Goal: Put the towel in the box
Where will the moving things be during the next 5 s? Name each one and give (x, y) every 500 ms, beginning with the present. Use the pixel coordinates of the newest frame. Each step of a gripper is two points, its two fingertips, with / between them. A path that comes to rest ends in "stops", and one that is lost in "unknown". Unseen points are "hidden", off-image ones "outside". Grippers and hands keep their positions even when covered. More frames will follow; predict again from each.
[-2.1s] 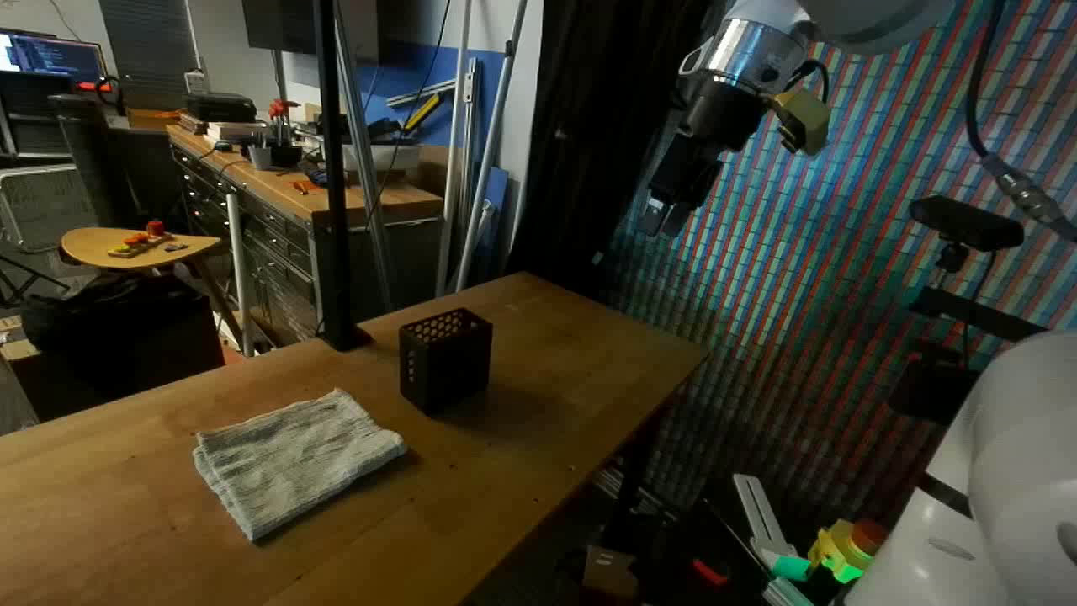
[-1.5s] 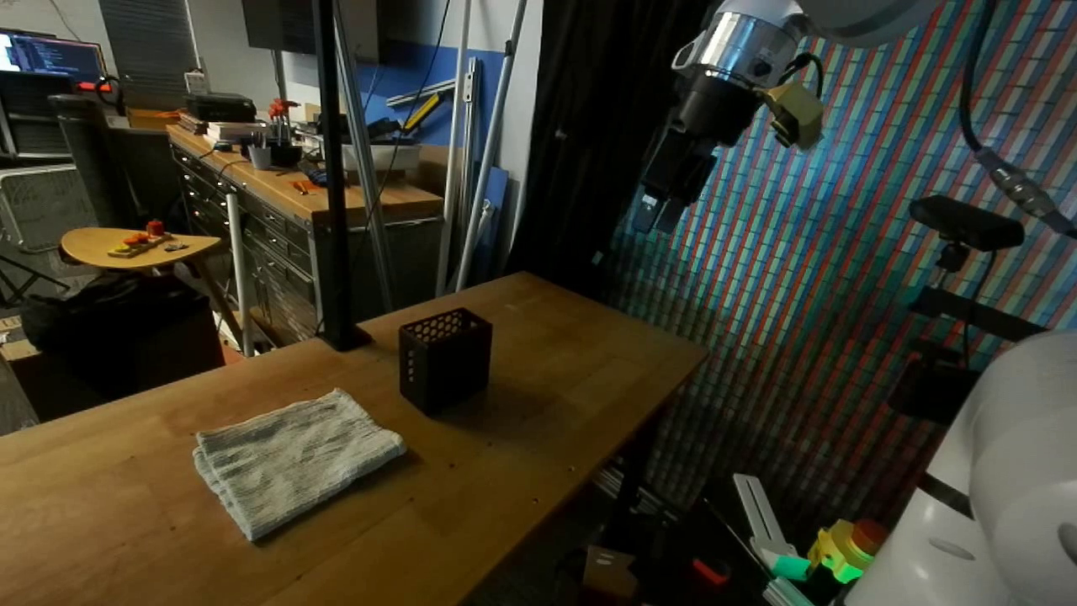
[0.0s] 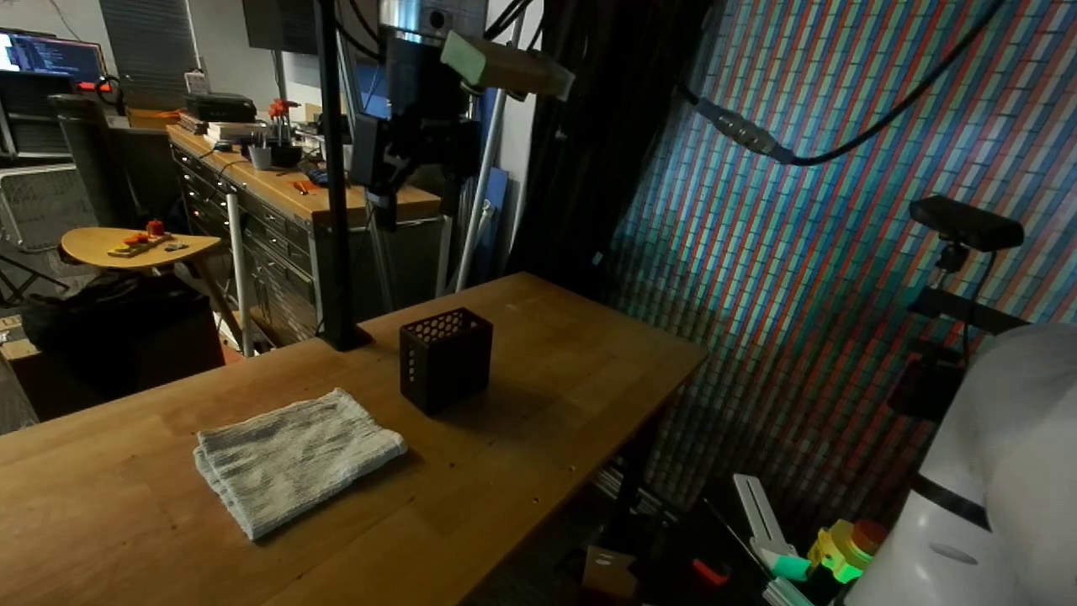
light grey towel: (296, 460) (296, 460) (296, 460) (296, 460) (296, 460) (296, 460) (296, 460) (296, 460) (289, 465) (280, 473) (279, 478)
gripper: (450, 213)/(393, 228) (361, 221)/(288, 235) (320, 253)/(251, 275) (315, 336)/(263, 368) (332, 383)/(289, 420) (338, 395)/(299, 432) (340, 388)/(304, 426) (297, 423)/(252, 467) (284, 452)/(236, 500) (272, 464)/(232, 505) (264, 488)/(251, 501)

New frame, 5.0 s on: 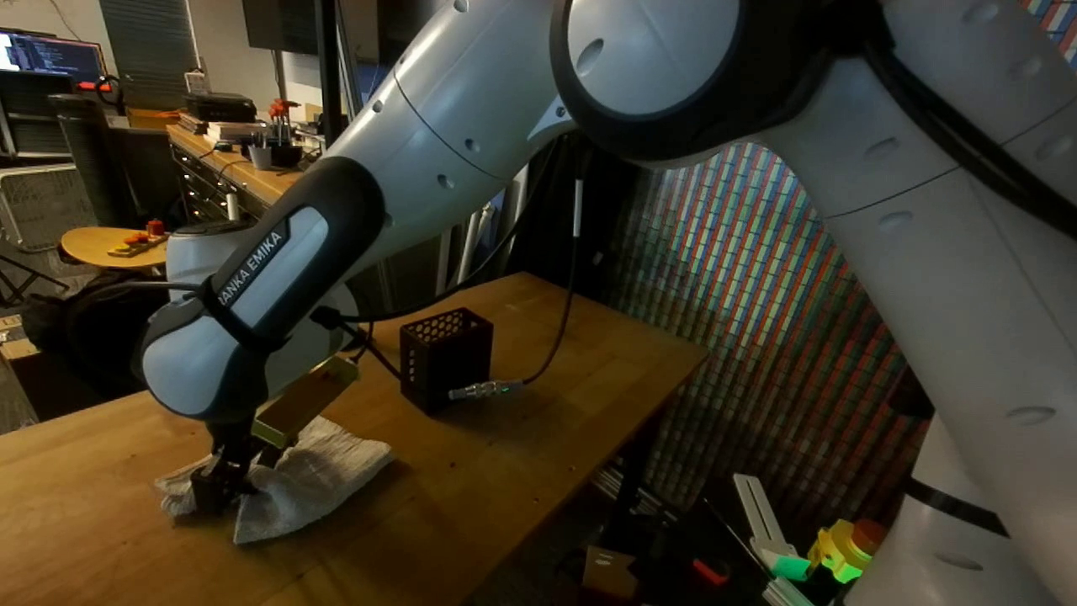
light grey towel: (279, 478) (323, 470) (376, 373) (444, 304) (469, 291) (458, 293) (461, 301) (464, 309) (463, 316) (453, 322) (443, 328)
gripper: (264, 488)/(251, 501) (301, 476)/(298, 479) (363, 348)/(360, 350) (448, 272)/(446, 274) (475, 264)/(473, 265) (454, 272)/(452, 273) (465, 291)/(464, 292) (486, 310)/(484, 312) (465, 302)/(463, 304) (467, 308)/(465, 309) (437, 327)/(435, 329)

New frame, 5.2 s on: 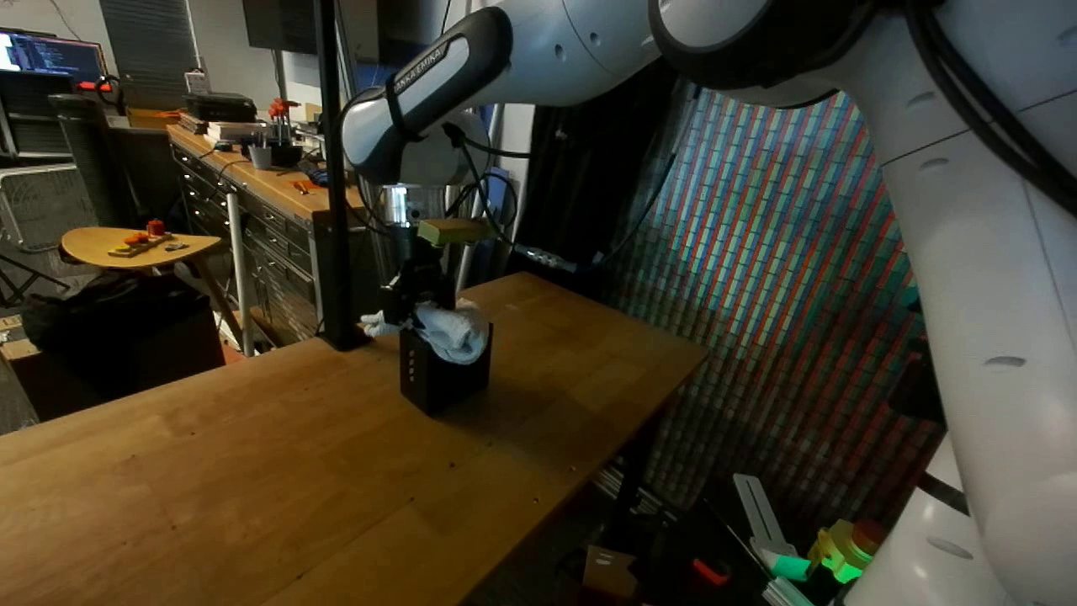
light grey towel: (439, 330) (447, 329) (452, 328) (451, 327) (456, 325) stops
gripper: (427, 337)/(425, 338) (433, 344)/(430, 345) (445, 343)/(442, 344) (442, 353)/(439, 354) (445, 352)/(442, 352) (459, 317)/(455, 317) (461, 290)/(440, 290) (461, 267)/(441, 268) (462, 264)/(457, 265) (458, 275)/(457, 275) (464, 298)/(463, 298)

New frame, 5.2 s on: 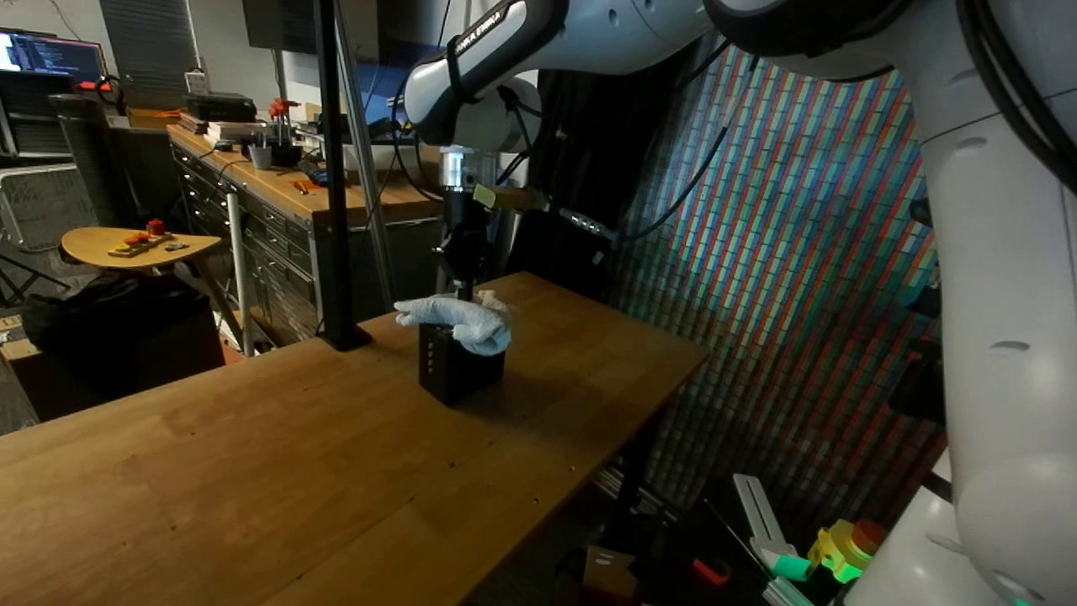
gripper: (468, 301)/(468, 301) (464, 298)/(464, 298) (464, 315)/(463, 316) (468, 332)/(468, 332) (473, 342)/(473, 342) (472, 340)/(472, 341) (467, 339)/(467, 339) (455, 345)/(455, 345) (453, 348)/(453, 348) (453, 345)/(453, 345) (450, 315)/(449, 316)

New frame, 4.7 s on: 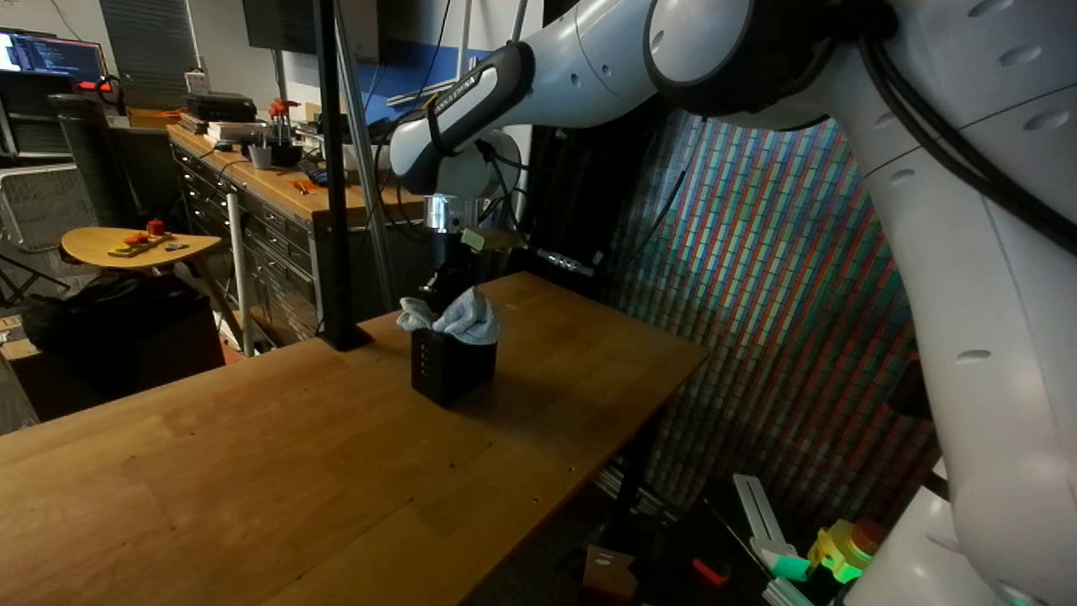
gripper: (452, 334)/(452, 334) (449, 299)/(448, 300) (453, 271)/(453, 271) (467, 270)/(460, 274) (478, 280)/(466, 290) (484, 280)/(476, 291) (479, 283)/(475, 295) (477, 298)/(473, 309) (470, 306)/(469, 310) (453, 300)/(453, 301) (443, 304)/(443, 306)

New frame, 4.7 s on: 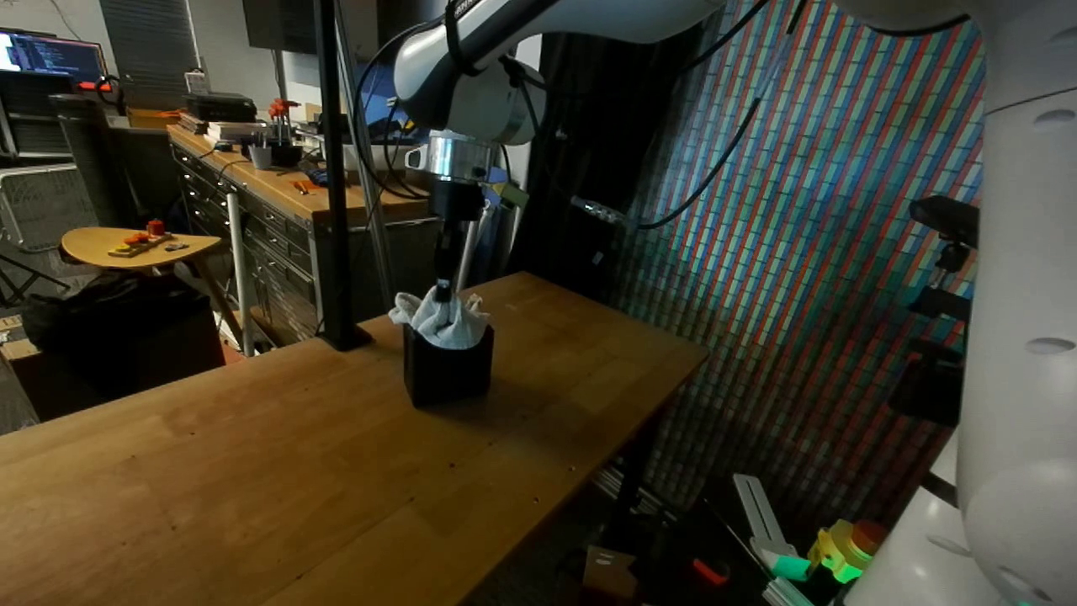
gripper: (447, 299)/(446, 301) (444, 307)/(444, 309) (449, 310)/(448, 311) (458, 312)/(456, 314) (456, 309)/(452, 311) (455, 312)/(451, 314) (461, 319)/(457, 320) (464, 325)/(460, 327) (462, 335)/(458, 337) (459, 346)/(455, 348) (457, 354)/(453, 356)

